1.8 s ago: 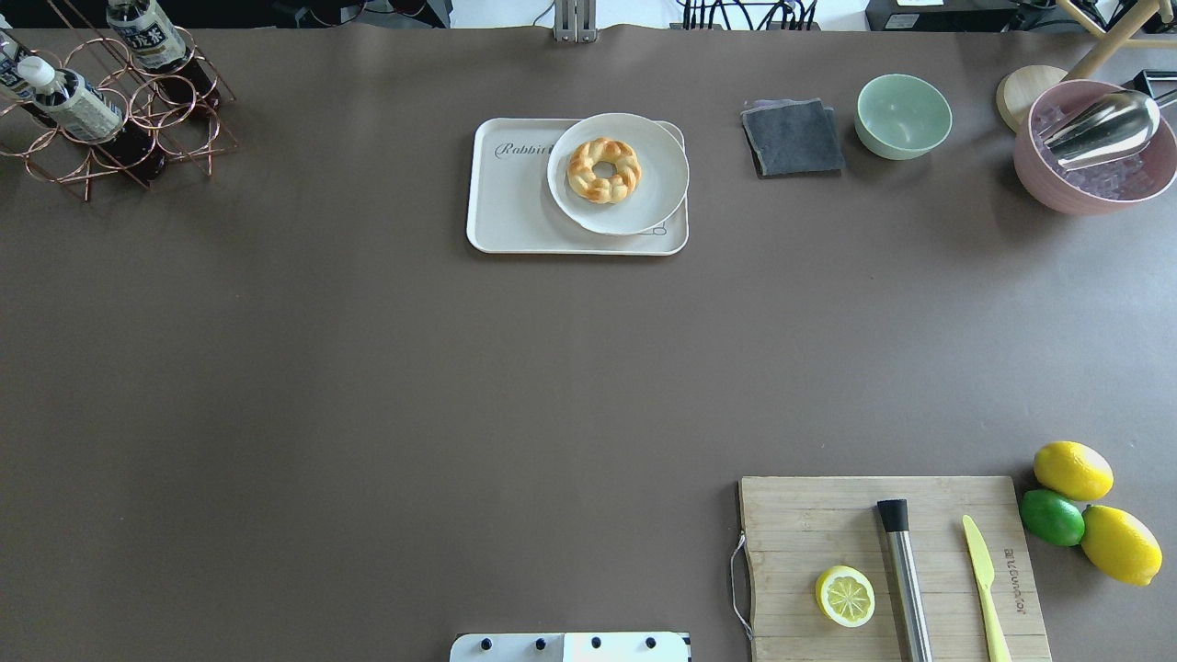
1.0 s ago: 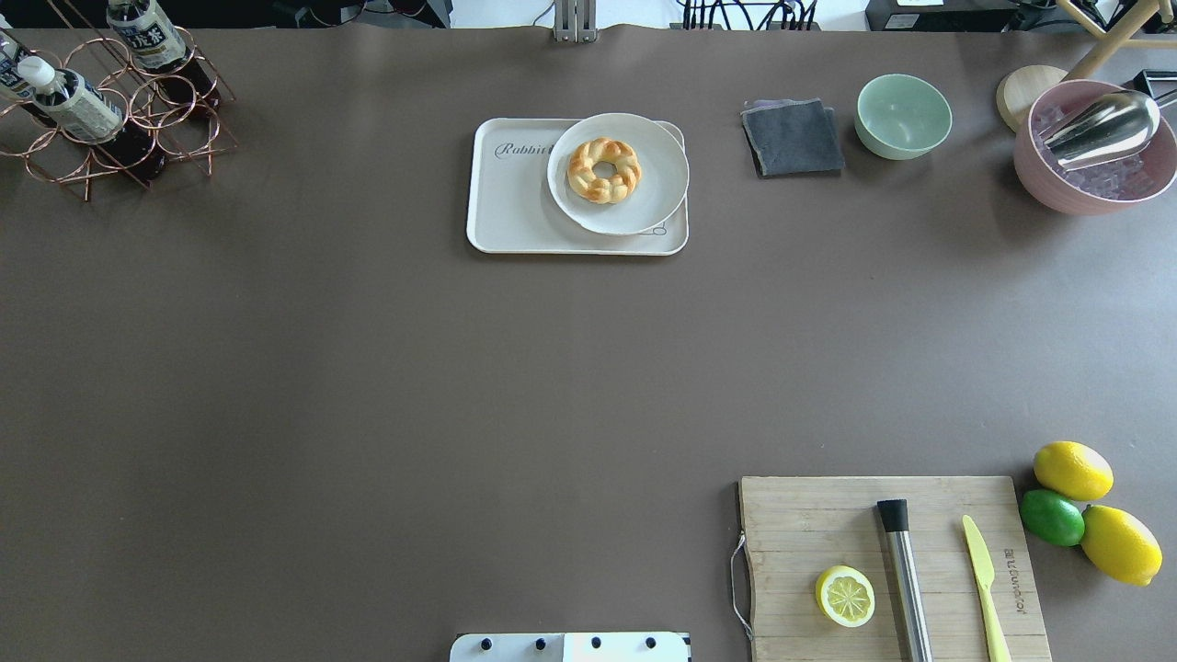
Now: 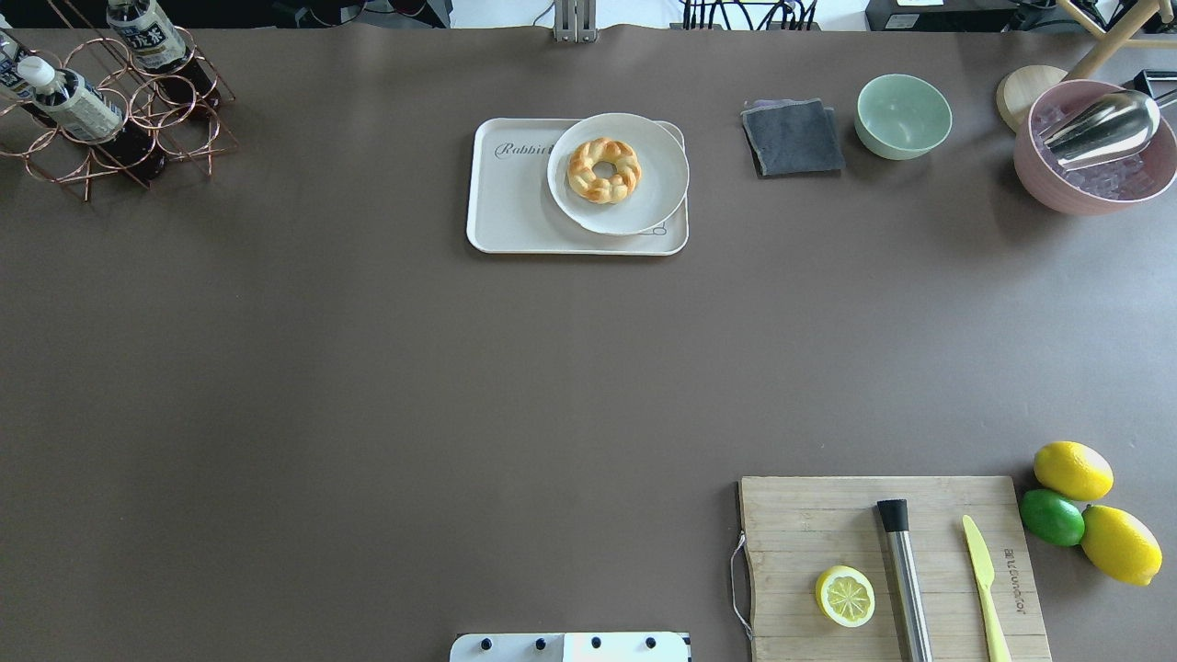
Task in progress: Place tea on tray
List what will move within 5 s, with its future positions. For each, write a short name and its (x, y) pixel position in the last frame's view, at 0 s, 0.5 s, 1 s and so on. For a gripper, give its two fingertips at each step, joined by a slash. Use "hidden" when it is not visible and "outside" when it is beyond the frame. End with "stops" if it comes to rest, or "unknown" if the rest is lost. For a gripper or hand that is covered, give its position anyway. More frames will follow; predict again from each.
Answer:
robot's left gripper: outside outside outside outside outside outside outside outside outside/(21, 172) outside/(49, 104) outside/(67, 69)

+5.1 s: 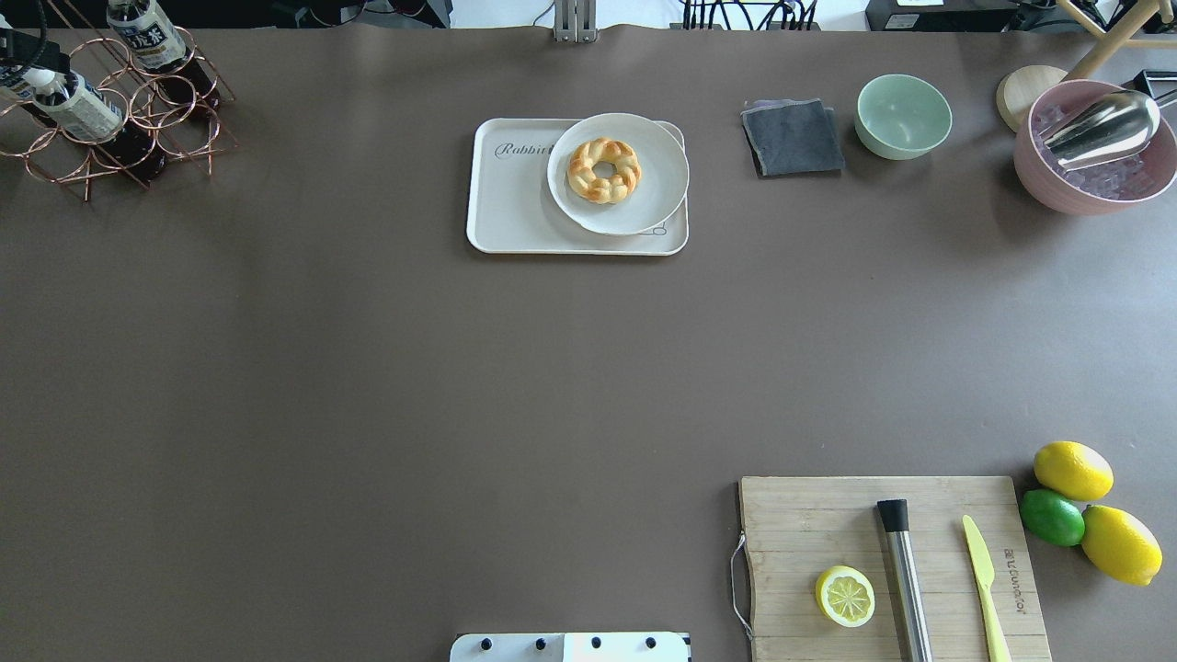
tea bottle with white cap: (96, 121) (96, 121) (96, 121) (86, 104) (72, 77) (58, 50) (93, 34) (210, 51) (370, 127) (463, 206) hidden
robot's left gripper: outside/(69, 68) (6, 56)/(73, 67) (12, 62)/(70, 72) (29, 68)/(63, 74) (15, 40)/(41, 44) outside outside outside (325, 59)/(356, 58) (477, 199)/(508, 196) (552, 304)/(583, 303)

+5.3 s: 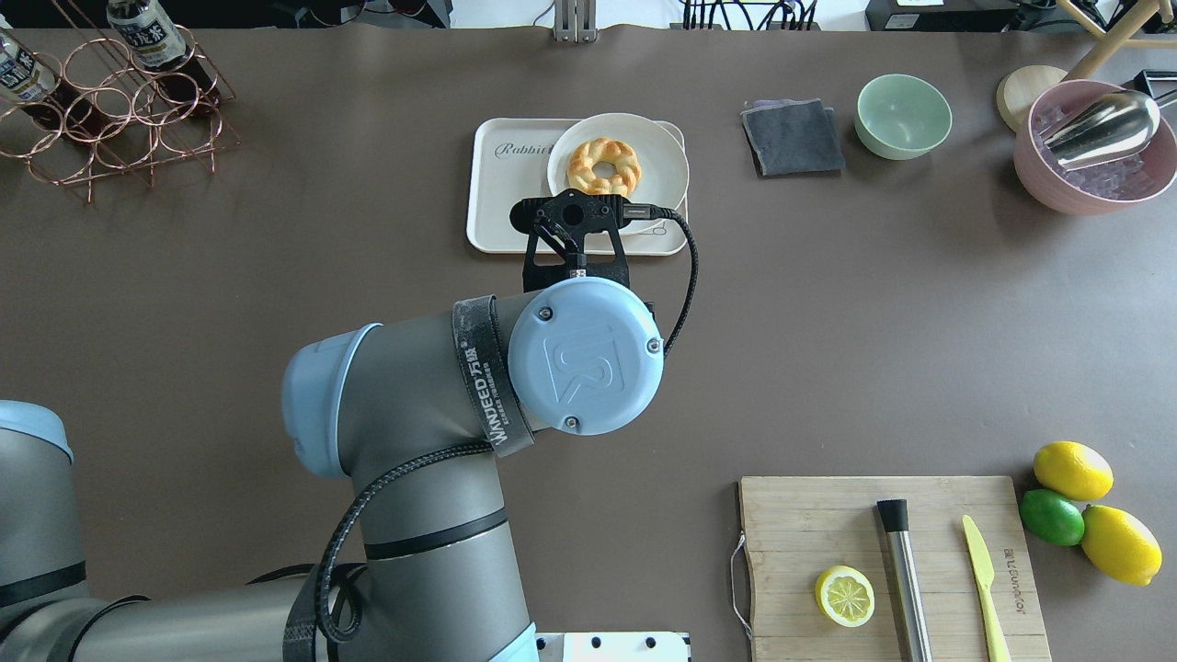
robot's left gripper: (557, 323)/(588, 321) (568, 335)/(598, 334) (561, 335)/(609, 334) (539, 321)/(628, 319) (389, 198)/(482, 208) (79, 95)/(171, 134) outside outside outside outside outside
robot's right gripper: outside outside outside outside outside outside (1022, 193)/(1097, 202) (808, 197)/(889, 209) (630, 274)/(721, 282) (566, 335)/(658, 336) (533, 333)/(621, 332)

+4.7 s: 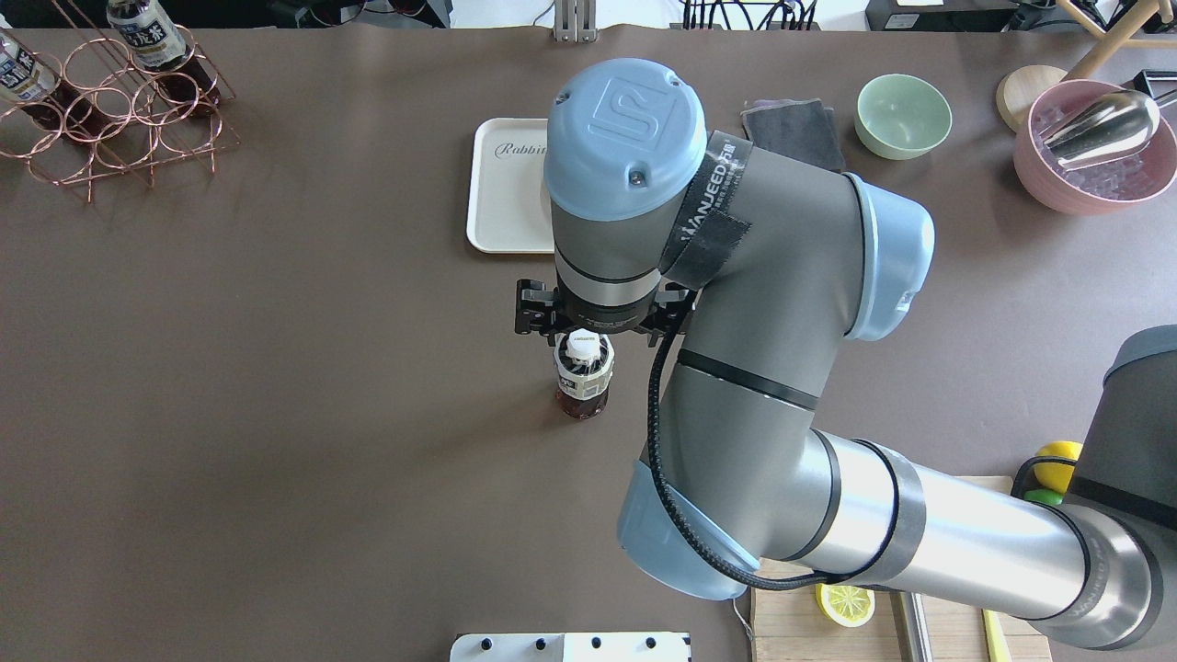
tea bottle with white cap: (583, 373) (583, 373) (583, 373) (583, 373) (583, 373) (587, 366) (589, 321) (563, 249) hidden (507, 167) (506, 133)
robot's right gripper: (557, 340)/(647, 339) (534, 332)/(616, 331) (546, 332)/(614, 331) (556, 337)/(610, 337) (558, 344)/(614, 343) (571, 345)/(602, 345) (584, 293)/(618, 295) (539, 196)/(573, 198) (503, 136)/(534, 138) (482, 116)/(512, 117) (476, 76)/(505, 78)

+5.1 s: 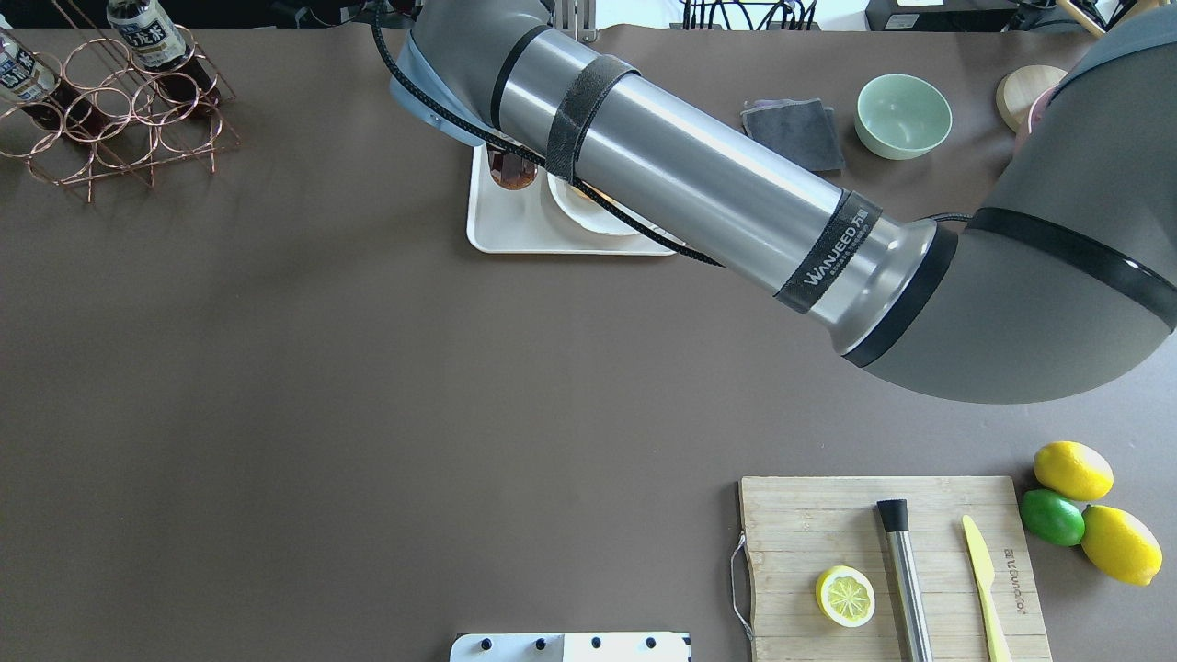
tea bottle with white cap: (506, 127) (511, 144) stops
robot's right gripper: (480, 78)/(509, 80) (486, 100)/(513, 102) (487, 107)/(514, 109) (470, 102)/(523, 104) (439, 75)/(520, 82) (550, 64)/(644, 64) (926, 101)/(1017, 84) outside outside outside outside

